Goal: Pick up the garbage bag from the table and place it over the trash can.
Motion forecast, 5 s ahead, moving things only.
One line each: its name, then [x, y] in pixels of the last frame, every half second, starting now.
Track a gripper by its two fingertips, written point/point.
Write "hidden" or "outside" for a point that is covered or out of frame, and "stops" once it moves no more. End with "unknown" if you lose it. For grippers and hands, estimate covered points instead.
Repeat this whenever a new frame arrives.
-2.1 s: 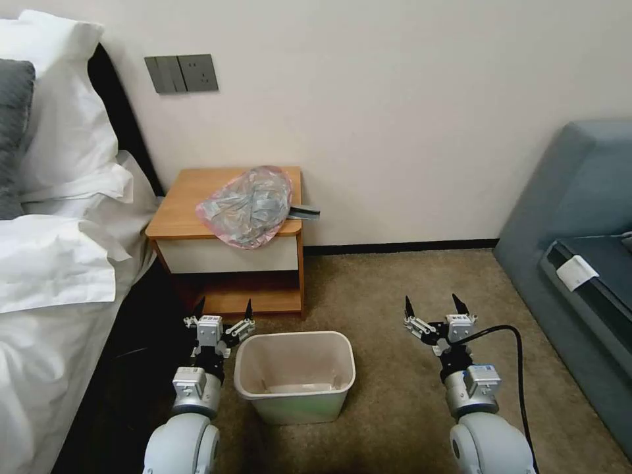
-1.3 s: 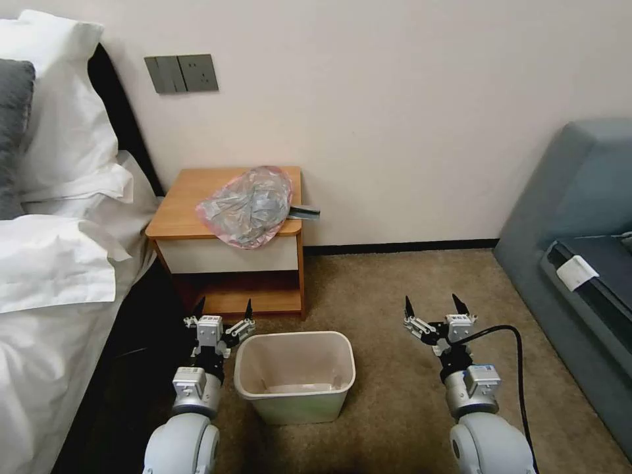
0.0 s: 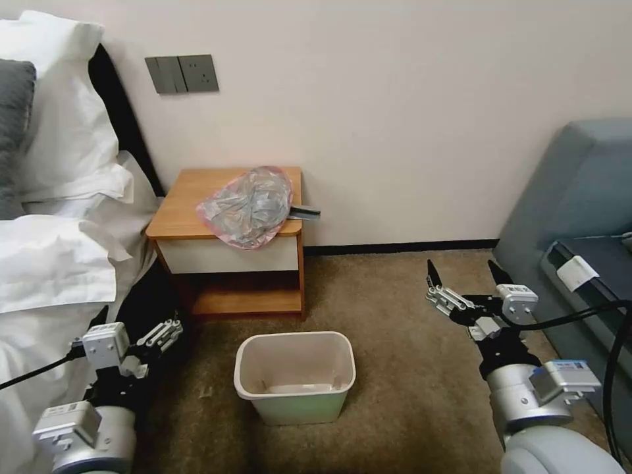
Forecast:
gray garbage bag with pink rim: [252, 206] [252, 206] [252, 206] [252, 206] [252, 206] [252, 206] [252, 207] [253, 207] [251, 220] [238, 261] [238, 294]
robot's left gripper: [108, 307]/[172, 296] [127, 300]/[189, 294] [125, 301]/[187, 294] [125, 303]/[186, 295] [123, 304]/[185, 297] [122, 305]/[185, 298] [120, 306]/[183, 298] [120, 305]/[183, 297] [120, 301]/[184, 294] [122, 299]/[185, 293] [122, 296]/[185, 290]
robot's right gripper: [490, 264]/[431, 263] [454, 259]/[413, 247] [407, 262]/[384, 242] [363, 243]/[354, 215] [333, 234]/[326, 206] [317, 228]/[310, 200] [310, 218]/[305, 201] [311, 212]/[311, 210] [313, 226]/[313, 226] [307, 257]/[307, 257] [304, 293]/[304, 293]

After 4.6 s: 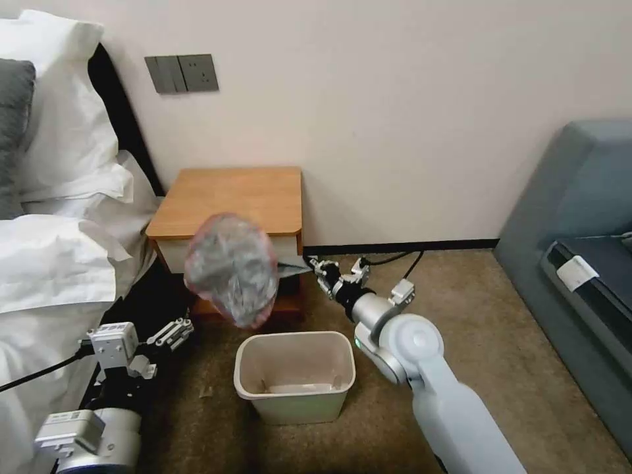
gray garbage bag with pink rim: [236, 270] [239, 301] [241, 331] [244, 362] [243, 364] [243, 364] [253, 362] [252, 362] [251, 362] [259, 360] [265, 359]
robot's left gripper: [122, 298]/[185, 292] [122, 295]/[186, 288] [122, 290]/[187, 284] [127, 285]/[190, 280] [128, 287]/[191, 282] [129, 286]/[192, 281] [159, 311]/[214, 307] [197, 338]/[246, 335] [203, 349]/[243, 345] [225, 351]/[238, 350] [228, 351]/[245, 350]
robot's right gripper: [305, 260]/[305, 260] [304, 295]/[303, 295] [307, 318]/[307, 317] [313, 338]/[312, 338] [320, 348]/[311, 342] [335, 354]/[310, 336] [342, 338]/[312, 318] [359, 327]/[330, 304] [364, 331]/[336, 308] stops

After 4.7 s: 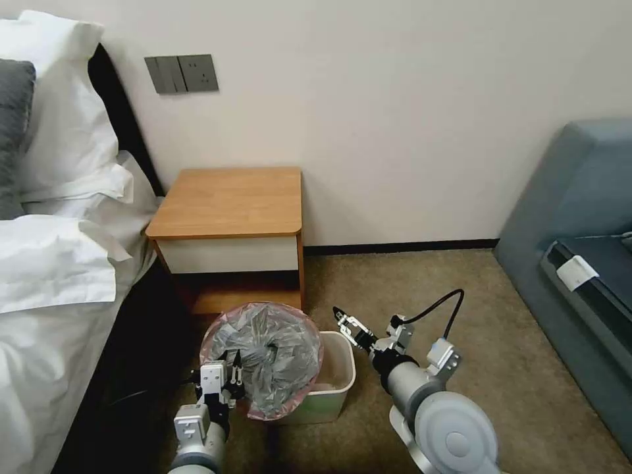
gray garbage bag with pink rim: [263, 359] [266, 359] [270, 359] [274, 359] [274, 358] [263, 355] [250, 341] [241, 330] stops
pale green trash can: [294, 377] [294, 377] [294, 377] [294, 377] [297, 379] [289, 369] [278, 347] [271, 334] stops
robot's left gripper: [228, 351]/[239, 350] [231, 352]/[250, 350] [236, 354]/[259, 352] [238, 353]/[261, 352] [241, 353]/[257, 351] [235, 350]/[239, 349] [219, 327]/[223, 326] [210, 315]/[214, 314] stops
robot's right gripper: [364, 332]/[336, 310] [365, 335]/[336, 312] [364, 336]/[335, 314] [364, 338]/[335, 316] [365, 340]/[336, 317] [366, 325]/[335, 305] [333, 303]/[296, 308] [307, 321]/[267, 332] [297, 308]/[265, 316] [280, 310]/[270, 312] [281, 301]/[281, 302]

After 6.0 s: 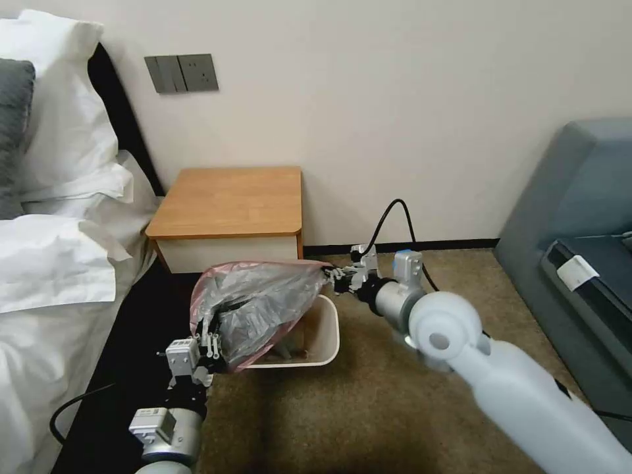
gray garbage bag with pink rim: [255, 310] [264, 313] [268, 312] [270, 312] [268, 313] [267, 314] [267, 312] [267, 310] [267, 308] [268, 305] [268, 303]
pale green trash can: [273, 332] [267, 326] [270, 324] [271, 322] [268, 319] [265, 315] [265, 313] [265, 310] [266, 308] [266, 305] [267, 303]
robot's left gripper: [211, 310]/[215, 310] [203, 306]/[208, 305] [210, 303]/[214, 302] [211, 299]/[215, 299] [203, 299]/[207, 299] [199, 300]/[202, 299] [200, 298]/[204, 297] [200, 298]/[203, 296] [202, 297]/[206, 296] stops
robot's right gripper: [325, 266]/[325, 267] [337, 287]/[337, 287] [341, 288]/[341, 288] [338, 306]/[337, 306] [340, 314]/[340, 314] [338, 318]/[337, 318] [338, 319]/[333, 318] [363, 319]/[341, 318] [368, 316]/[340, 304] [353, 329]/[328, 301] [345, 320]/[326, 293]

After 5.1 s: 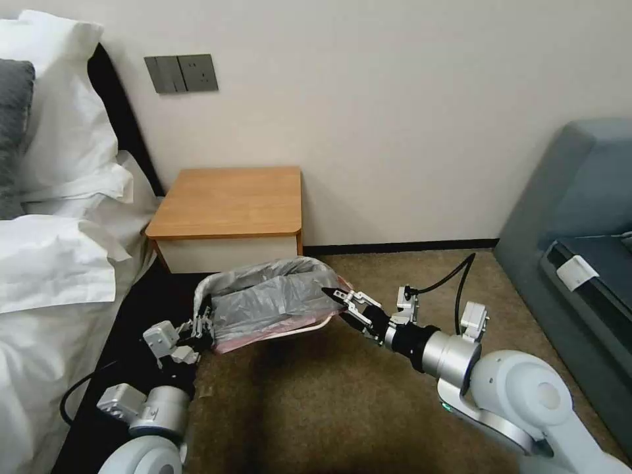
robot's right gripper: [342, 315]/[326, 291] [344, 310]/[328, 289] [343, 298]/[333, 284] [339, 288]/[337, 286] [336, 300]/[336, 300] [334, 324]/[334, 324] [342, 325]/[342, 325] [344, 331]/[344, 331] [345, 327]/[345, 327] [346, 332]/[340, 331] [367, 338]/[344, 335]

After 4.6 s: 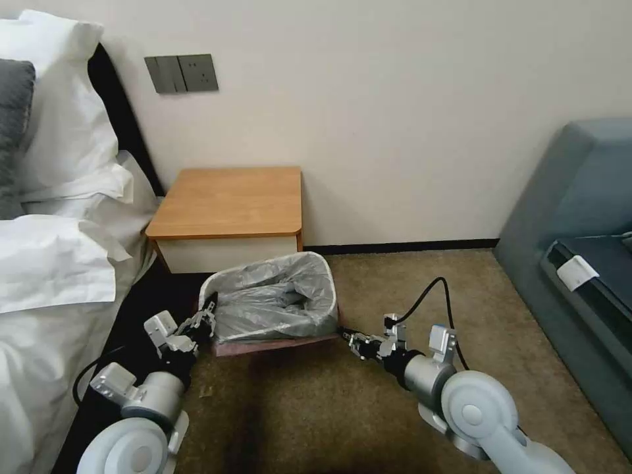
gray garbage bag with pink rim: [270, 303] [268, 299] [269, 316] [271, 317] [274, 318] [279, 317] [288, 319] [289, 320] [286, 322] [280, 325] [276, 328]
pale green trash can: [270, 302] [267, 298] [269, 315] [271, 316] [274, 318] [279, 317] [288, 319] [289, 320] [286, 321] [280, 325] [276, 327]
robot's left gripper: [212, 295]/[214, 293] [209, 296]/[211, 294] [213, 301]/[216, 300] [220, 299]/[224, 299] [219, 295]/[223, 294] [224, 291]/[228, 291] [235, 291]/[240, 291] [237, 289]/[241, 289] [230, 293]/[234, 293] [217, 300]/[221, 299] [224, 321]/[228, 320]
robot's right gripper: [349, 332]/[340, 331] [376, 332]/[348, 331] [372, 257]/[337, 286] [279, 286]/[272, 306] [243, 313]/[243, 313] [251, 313]/[251, 314] [260, 316]/[260, 316] [261, 318]/[261, 318] [255, 314]/[254, 314] [269, 307]/[269, 308] [339, 278]/[333, 283]

